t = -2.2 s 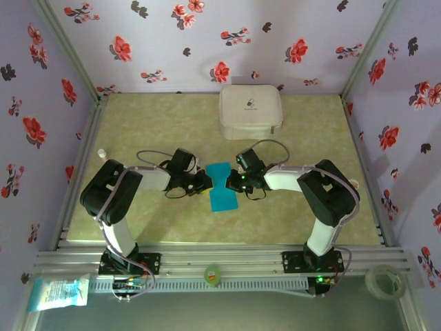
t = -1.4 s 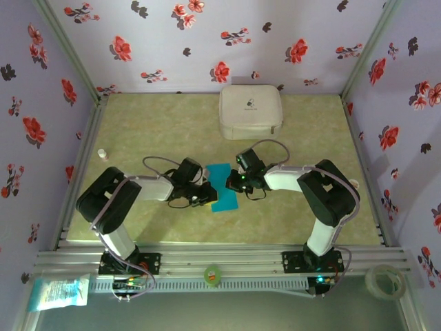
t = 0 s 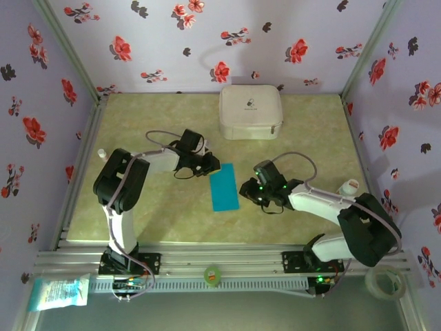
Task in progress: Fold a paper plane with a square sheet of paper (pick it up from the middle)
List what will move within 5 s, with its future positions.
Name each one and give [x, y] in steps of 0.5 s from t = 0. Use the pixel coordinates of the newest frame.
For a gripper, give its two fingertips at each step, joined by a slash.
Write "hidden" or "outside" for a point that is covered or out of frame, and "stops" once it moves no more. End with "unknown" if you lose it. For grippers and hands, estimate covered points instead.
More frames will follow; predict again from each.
robot's left gripper: [218, 169]/[220, 168] [216, 172]/[218, 171] [215, 171]/[217, 170] [216, 171]/[218, 170] [219, 170]/[221, 169] [215, 160]/[221, 159] [220, 188]/[227, 194] [225, 198]/[232, 210] [228, 196]/[235, 209] [230, 196]/[233, 201] [231, 199]/[231, 199]
robot's right gripper: [242, 192]/[247, 195] [236, 199]/[241, 202] [234, 198]/[239, 201] [230, 192]/[235, 195] [229, 185]/[232, 189] [230, 185]/[230, 185] [230, 185]/[232, 187] stops

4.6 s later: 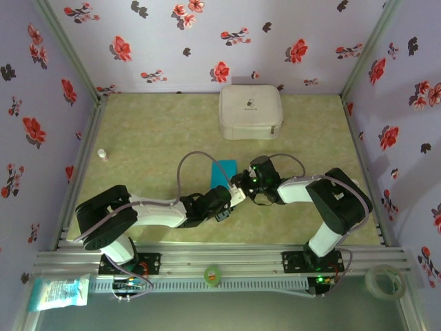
robot's left gripper: [230, 196]/[232, 200] [230, 199]/[230, 199] [228, 193]/[228, 193] [226, 193]/[226, 193] [225, 193]/[225, 193] [223, 190]/[223, 190] [223, 190]/[223, 190] [222, 188]/[222, 188] stops
robot's right gripper: [230, 184]/[232, 186] [234, 183]/[237, 187] [246, 185]/[249, 187] [234, 201]/[234, 201] [231, 201]/[231, 201] [235, 200]/[235, 200] [230, 198]/[230, 198] [233, 201]/[233, 201] [238, 202]/[238, 202] stops

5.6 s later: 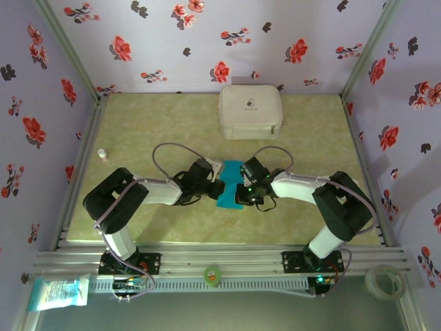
robot's right gripper: [238, 201]/[238, 201] [238, 201]/[238, 201] [238, 201]/[238, 201] [238, 200]/[240, 200] [233, 184]/[233, 184] [230, 185]/[230, 185] [233, 189]/[233, 189] [237, 181]/[237, 181] [242, 185]/[242, 185] [246, 181]/[246, 181] [237, 176]/[237, 176]

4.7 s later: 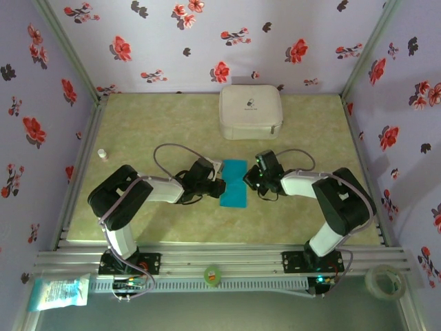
robot's left gripper: [225, 186]/[225, 186] [225, 186]/[225, 186] [224, 186]/[225, 186] [223, 179]/[227, 180] [229, 192]/[231, 192] [231, 195]/[233, 195] [230, 198]/[231, 198] [227, 201]/[229, 201] [218, 208]/[220, 207] [231, 192]/[231, 192] [228, 197]/[228, 197]
robot's right gripper: [246, 180]/[246, 180] [233, 180]/[233, 180] [236, 186]/[236, 186] stops

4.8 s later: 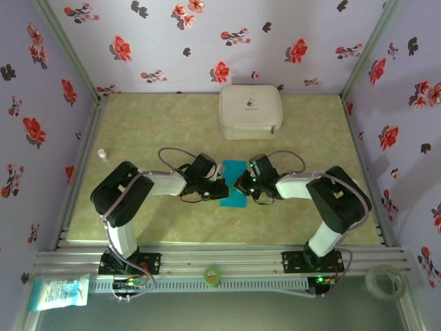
robot's left gripper: [229, 195]/[229, 195] [227, 196]/[227, 196] [227, 196]/[227, 196] [228, 197]/[228, 197] [228, 197]/[228, 197] [227, 197]/[227, 197] [234, 190]/[234, 190] [233, 196]/[234, 196] [228, 201]/[229, 201] [218, 208]/[219, 208] [230, 187]/[230, 187]
robot's right gripper: [236, 186]/[236, 186] [236, 182]/[236, 182] [233, 188]/[233, 188] [245, 180]/[245, 180] [239, 177]/[239, 177] [239, 185]/[239, 185] stops

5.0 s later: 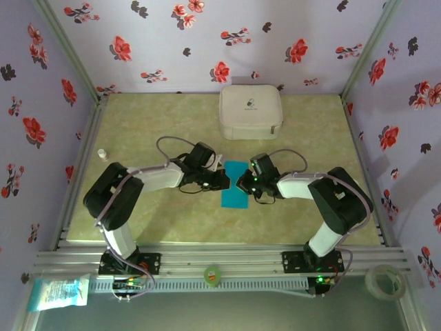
robot's left gripper: [230, 187]/[230, 187] [229, 196]/[229, 196] [229, 196]/[229, 196] [229, 196]/[229, 196] [224, 190]/[226, 189] [227, 187]/[228, 187] [225, 192]/[226, 192] [226, 192]/[227, 192] [226, 192]/[228, 192] stops
robot's right gripper: [239, 185]/[239, 185] [238, 183]/[238, 183] [236, 189]/[236, 189] [255, 179]/[255, 179] [247, 186]/[249, 187] [245, 195]/[249, 198] [244, 197]/[248, 200] [248, 196]/[253, 200] [250, 197]/[256, 202] [248, 200]/[254, 204] [245, 199]/[251, 204]

